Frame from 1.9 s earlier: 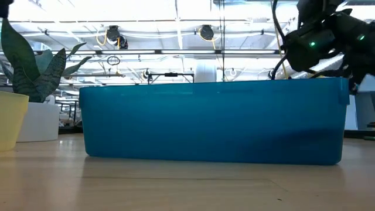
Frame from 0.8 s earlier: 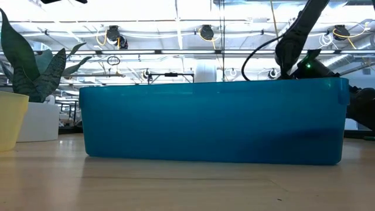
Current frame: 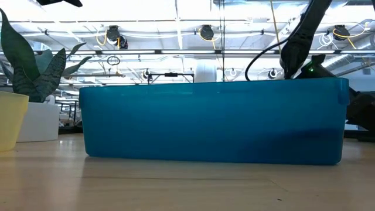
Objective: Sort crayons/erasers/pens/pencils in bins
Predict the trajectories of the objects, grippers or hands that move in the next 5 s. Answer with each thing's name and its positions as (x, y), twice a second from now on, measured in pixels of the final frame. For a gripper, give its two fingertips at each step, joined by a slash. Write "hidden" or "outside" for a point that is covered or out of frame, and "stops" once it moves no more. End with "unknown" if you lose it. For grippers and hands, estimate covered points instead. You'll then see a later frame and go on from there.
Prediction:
robot's left gripper: (82, 7)/outside (82, 7)/outside (84, 9)/outside (89, 14)/(93, 2) (108, 4)/outside (111, 8)/outside (120, 1)/outside outside outside outside outside
robot's right gripper: outside outside (336, 142)/(339, 141) (306, 138)/(312, 137) (295, 134)/(305, 133) (317, 127)/(325, 124) (354, 149)/(358, 147) (333, 134)/(335, 134) (224, 25)/(224, 26) outside outside

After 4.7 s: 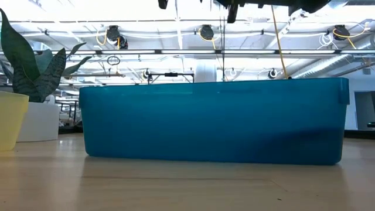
robot's left gripper: outside outside outside (98, 19)/(98, 18) outside outside outside outside (51, 36)/(66, 3) outside outside
robot's right gripper: outside outside outside/(200, 0) (203, 25)/(205, 35) (220, 51)/(221, 57) (253, 67)/(261, 74) (277, 103)/(287, 108) (309, 137)/(319, 135) (311, 146)/(314, 145) (290, 123)/(291, 123) outside

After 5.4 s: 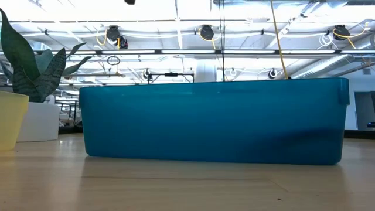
robot's left gripper: outside outside outside outside outside outside outside outside outside (52, 30)/outside outside
robot's right gripper: outside outside outside outside outside (220, 20)/(227, 36) (236, 75)/(246, 83) (255, 116)/(271, 116) (254, 135)/(268, 136) (269, 143)/(270, 143) (217, 73)/(218, 74)

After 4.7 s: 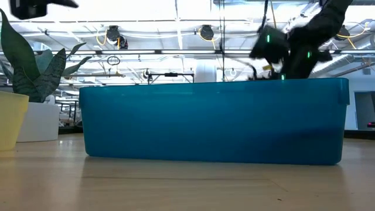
robot's left gripper: (75, 7)/outside outside outside outside (159, 5)/(160, 3) outside outside outside outside (136, 58)/(146, 52) (118, 104)/(127, 106)
robot's right gripper: (259, 135)/(260, 136) (199, 7)/(199, 9) outside outside (200, 14)/(202, 26) (210, 32)/(211, 37) outside outside outside outside/(227, 5) (228, 2)/(228, 14)

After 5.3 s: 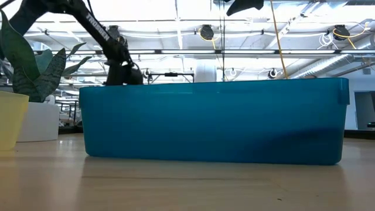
robot's left gripper: (104, 121)/(112, 123) (106, 128)/(114, 128) (113, 132)/(123, 130) (123, 103)/(131, 100) (178, 99)/(188, 94) (192, 116)/(197, 112) (192, 117)/(193, 115) (176, 129)/(179, 129) (175, 134)/(175, 135) (173, 133)/(173, 133) (177, 86)/(177, 86)
robot's right gripper: (225, 3)/(228, 15) (214, 7)/(218, 19) (214, 5)/(219, 19) (224, 4)/(227, 17) outside/(245, 4) (247, 3)/(250, 15) (240, 18)/(239, 31) (251, 32)/(247, 46) (255, 21)/(252, 40) (269, 3)/(264, 24) outside/(278, 21)

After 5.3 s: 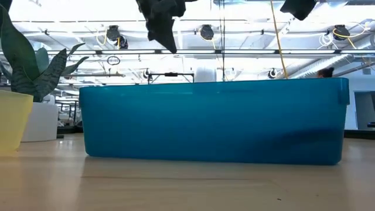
robot's left gripper: (174, 53)/(174, 53) (184, 87)/(185, 84) (185, 126)/(184, 126) (183, 135)/(182, 135) (175, 142)/(174, 144) (174, 140)/(175, 140) (176, 148)/(175, 149) (176, 149)/(175, 149) (179, 146)/(176, 148) (178, 148)/(178, 148) (177, 133)/(177, 134)
robot's right gripper: outside/(283, 12) outside/(284, 10) (260, 13)/(253, 27) (247, 15)/(241, 32) (243, 38)/(241, 48) (238, 40)/(238, 50) (238, 39)/(238, 50) (227, 17)/(226, 30) (214, 5)/(218, 20) outside/(215, 10) outside

